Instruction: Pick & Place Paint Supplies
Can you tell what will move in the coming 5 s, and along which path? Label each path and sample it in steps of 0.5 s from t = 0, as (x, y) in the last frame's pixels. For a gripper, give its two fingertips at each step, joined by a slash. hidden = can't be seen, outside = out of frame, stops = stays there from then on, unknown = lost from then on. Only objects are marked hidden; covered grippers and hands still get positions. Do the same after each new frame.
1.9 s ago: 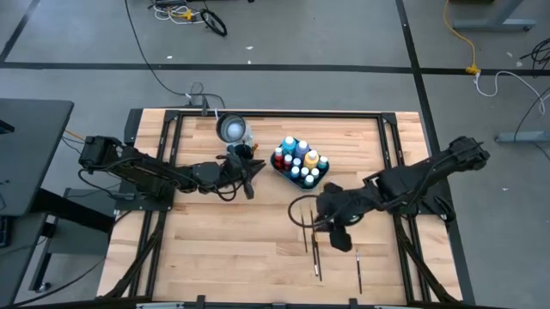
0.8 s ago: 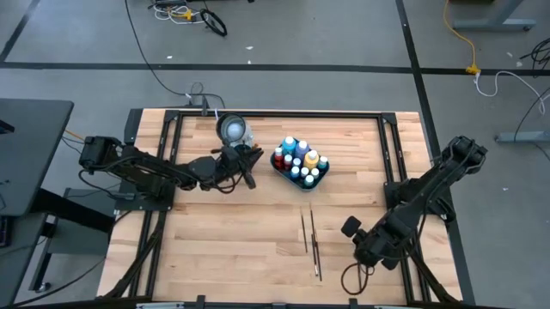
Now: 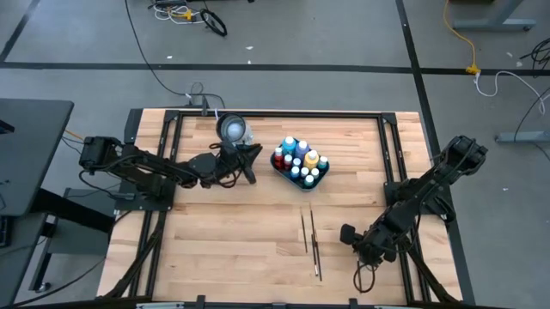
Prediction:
dark-handled small paintbrush: (358, 270) (356, 270) (339, 266) (307, 243) (278, 211) (267, 192) (260, 179) (253, 165) hidden (238, 152) (243, 154)
robot's left gripper: (260, 145)/(262, 147) (259, 141)/(261, 143) (265, 148)/(266, 151) (272, 175)/(272, 179) (269, 186)/(269, 191) (269, 184)/(270, 189) (271, 180)/(271, 180) (271, 177)/(271, 178) (250, 148)/(251, 149) (236, 149)/(236, 150) (247, 153)/(247, 154)
robot's right gripper: (360, 254)/(354, 251) (359, 252)/(358, 252) (351, 256)/(351, 256) (311, 220)/(311, 220) (280, 192)/(280, 192) (276, 171)/(276, 171) (274, 170)/(274, 170) (272, 174)/(272, 173) stops

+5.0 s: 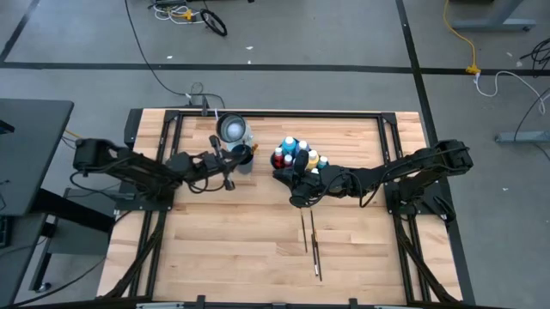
robot's left gripper: (247, 153)/(247, 154) (252, 151)/(252, 153) (250, 146)/(252, 150) (249, 145)/(252, 150) (249, 149)/(251, 155) (250, 150)/(252, 155) (254, 159)/(255, 164) (253, 159)/(254, 162) (251, 154)/(253, 157) stops
robot's right gripper: (273, 175)/(273, 172) (273, 175)/(273, 172) (273, 175)/(273, 172) (273, 175)/(273, 172) (272, 174)/(272, 172) (275, 174)/(276, 169) (288, 192)/(289, 189) (299, 223)/(299, 220) (314, 219)/(317, 212) (308, 207)/(313, 201) (311, 208)/(314, 203)

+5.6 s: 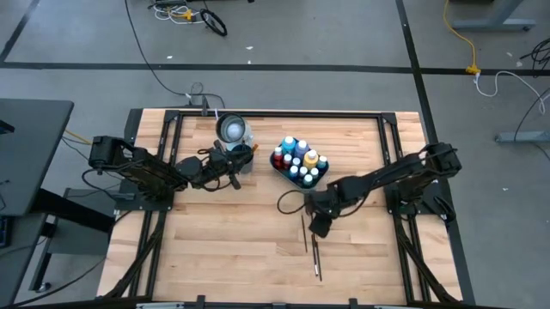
long brown paintbrush: (318, 255) (318, 255) (318, 255) (318, 255) (318, 255) (318, 255) (323, 254) (331, 252) (339, 250) (328, 230) (313, 205)
robot's right gripper: (320, 222)/(323, 217) (313, 216)/(316, 211) (309, 214)/(311, 210) (300, 215)/(303, 210) (305, 212)/(308, 208) (319, 225)/(321, 220) (312, 243)/(315, 235) (323, 240)/(325, 232) (323, 237)/(324, 232) (321, 235)/(321, 235) (283, 197)/(283, 197)

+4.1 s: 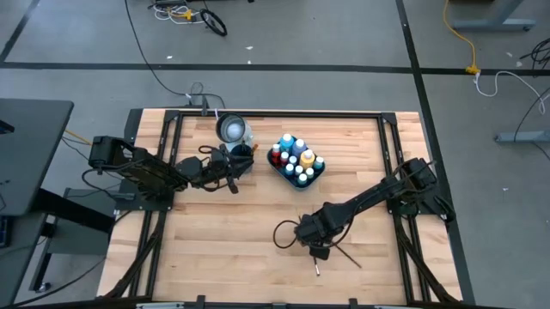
long brown paintbrush: (340, 250) (325, 225) (310, 200) (254, 158) (246, 153) stops
robot's left gripper: (253, 158)/(254, 161) (252, 156)/(253, 159) (248, 152)/(249, 155) (232, 146)/(233, 150) (230, 149)/(231, 153) (232, 151)/(233, 155) (236, 158)/(236, 161) stops
robot's right gripper: (322, 235)/(323, 233) (317, 233)/(317, 233) (275, 187)/(275, 187) (244, 149)/(244, 149) (243, 146)/(243, 146) (242, 148)/(244, 143) (246, 182)/(247, 173) (282, 219)/(283, 211) (297, 220)/(299, 213) (315, 219)/(317, 212) (315, 216)/(319, 209)

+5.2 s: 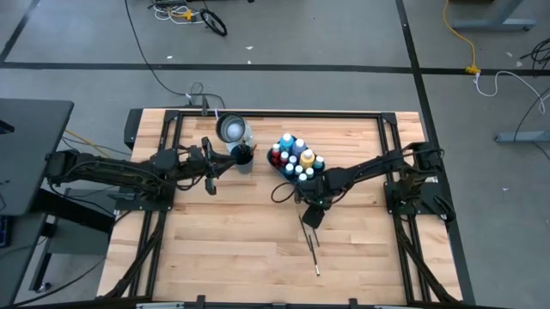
thin black paintbrush: (313, 226) (312, 225) (311, 225) (310, 227) (310, 227) (310, 227) (318, 221) (320, 218) (312, 216) (294, 208) (267, 177)
robot's right gripper: (314, 215)/(318, 209) (304, 212)/(307, 206) (300, 216)/(303, 209) (300, 218)/(302, 211) (302, 215)/(305, 208) (302, 213)/(304, 205) (303, 214)/(305, 206) (305, 209)/(305, 209) (298, 209)/(298, 209) (282, 205)/(282, 205) (257, 168)/(257, 168)

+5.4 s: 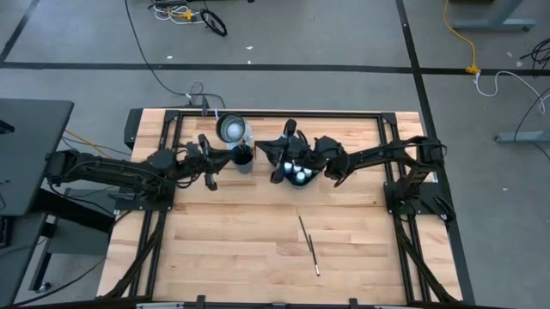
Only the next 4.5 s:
thin black paintbrush: (259, 152) (248, 151) stops
thin black paintbrush: (304, 230) (304, 230) (304, 230) (304, 230) (304, 230) (304, 230) (304, 230) (304, 230) (315, 220) (303, 223)
brown paintbrush with silver ferrule: (314, 257) (314, 257) (314, 257) (314, 257) (314, 257) (314, 257) (314, 257) (314, 257) (340, 252) (367, 255)
robot's right gripper: (256, 142)/(256, 142) (246, 144)/(246, 144) (243, 149)/(244, 149) (240, 163)/(242, 156) (255, 199)/(255, 191) (288, 226)/(289, 219) (296, 222)/(298, 215) (296, 213)/(299, 207) (298, 211)/(299, 208) (289, 216)/(289, 216)

